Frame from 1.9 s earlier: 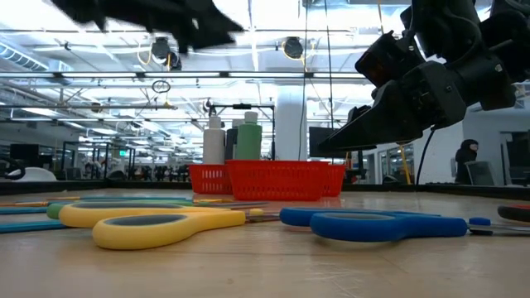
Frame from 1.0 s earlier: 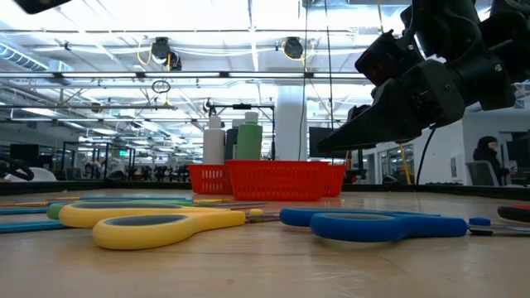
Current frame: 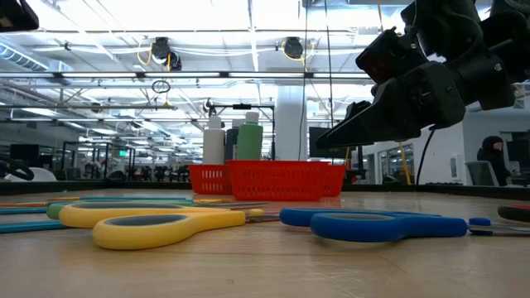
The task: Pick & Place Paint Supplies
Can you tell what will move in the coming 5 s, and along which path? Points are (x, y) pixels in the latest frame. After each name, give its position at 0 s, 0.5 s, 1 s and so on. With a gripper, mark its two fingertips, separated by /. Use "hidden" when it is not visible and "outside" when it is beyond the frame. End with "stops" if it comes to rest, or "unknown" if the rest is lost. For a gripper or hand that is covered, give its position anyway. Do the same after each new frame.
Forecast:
red paint bottle: hidden hidden (113, 46) (134, 62) (171, 89) (207, 115) (216, 128) (217, 143) (219, 149) stops
robot's left gripper: outside outside (25, 16)/outside outside (205, 47)/(210, 42) (211, 85)/(217, 83) (215, 94)/(221, 92) (217, 110)/(223, 108) (217, 121)/(225, 120) (216, 120)/(225, 120) (222, 97)/(230, 95)

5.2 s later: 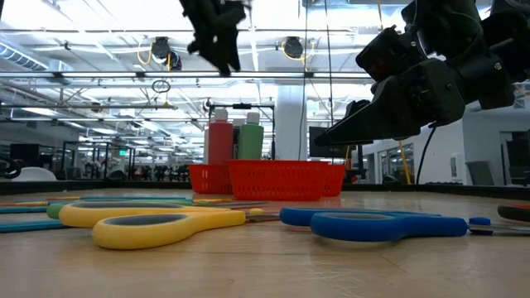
red and black scissors: (522, 214) (522, 214) (522, 214) (522, 214) (522, 214) (522, 214) (520, 214) (497, 181) (461, 127) (424, 73) (362, 28)
robot's left gripper: (229, 74)/(238, 70) outside outside (159, 51)/(161, 42) (138, 63)/(130, 51) stops
robot's right gripper: (327, 137)/(316, 142) (328, 139)/(317, 145) (327, 138)/(317, 146) (331, 141)/(319, 148) (443, 124)/(421, 138) outside outside outside (487, 165)/(487, 165) (402, 72)/(402, 72) (334, 29)/(334, 29)

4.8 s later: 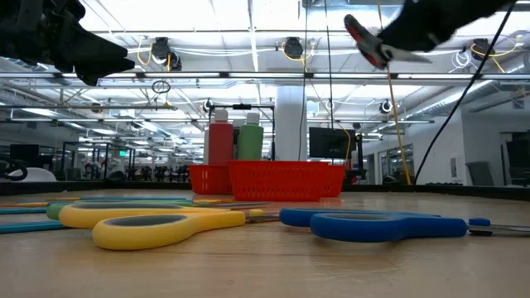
red and black scissors: (380, 46) (335, 2) (351, 25) (309, 81) (301, 112) (313, 127) (316, 139) (314, 146) (304, 157) (294, 168) (292, 170)
robot's right gripper: (362, 51)/(362, 51) outside (327, 28)/(327, 29) (311, 67)/(311, 67) (297, 66)/(297, 65) (303, 98)/(303, 97) (300, 114)/(300, 113) (299, 121)/(298, 117) (297, 117)/(297, 111) (298, 111)/(301, 110) (352, 150)/(355, 151)

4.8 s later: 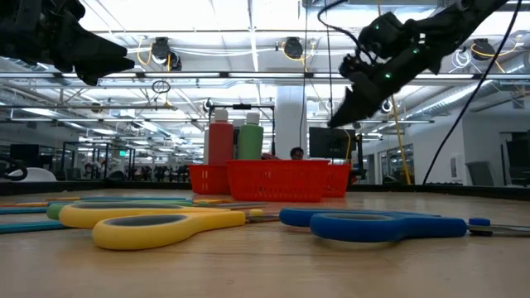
blue scissors: (404, 225) (404, 225) (404, 225) (404, 225) (404, 225) (404, 225) (404, 225) (407, 221) (413, 220) (417, 198) (420, 144)
robot's right gripper: (329, 124)/(332, 126) (364, 166)/(367, 166) (347, 169)/(347, 169) (343, 172)/(343, 171) (352, 158)/(352, 158) (329, 83)/(327, 87) (318, 135)/(302, 138) (337, 219)/(323, 210) (367, 237)/(358, 231) (360, 225)/(359, 224) (355, 135)/(354, 135)

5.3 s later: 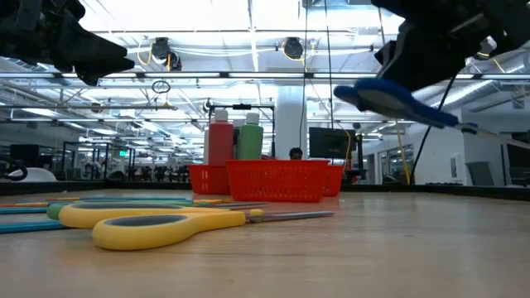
blue scissors: (426, 112) (447, 78) (465, 41) (468, 20) (385, 65) (336, 86) (326, 97) (316, 104) (305, 123) (301, 138) (297, 150)
robot's right gripper: (361, 106)/(360, 107) (374, 90)/(373, 90) (391, 2)/(389, 3) outside (327, 37)/(326, 38) (308, 70)/(308, 71) (312, 87)/(312, 87) (307, 82)/(307, 82) (290, 116)/(290, 116) (288, 136)/(288, 136) (289, 140)/(289, 140)

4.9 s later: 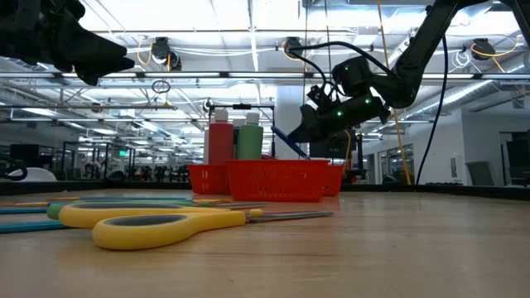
blue scissors: (297, 150) (298, 151) (302, 156) (299, 166) (298, 168) (298, 168) (298, 168) (298, 168) (295, 169) stops
robot's right gripper: (288, 139)/(289, 139) (289, 142)/(290, 142) (290, 145)/(291, 145) (290, 145)/(292, 146) (295, 119)/(298, 121) (353, 149)/(356, 150) (365, 163)/(365, 163) (354, 175)/(354, 175) (339, 174)/(339, 174) (343, 169)/(343, 169) (335, 128)/(335, 128)

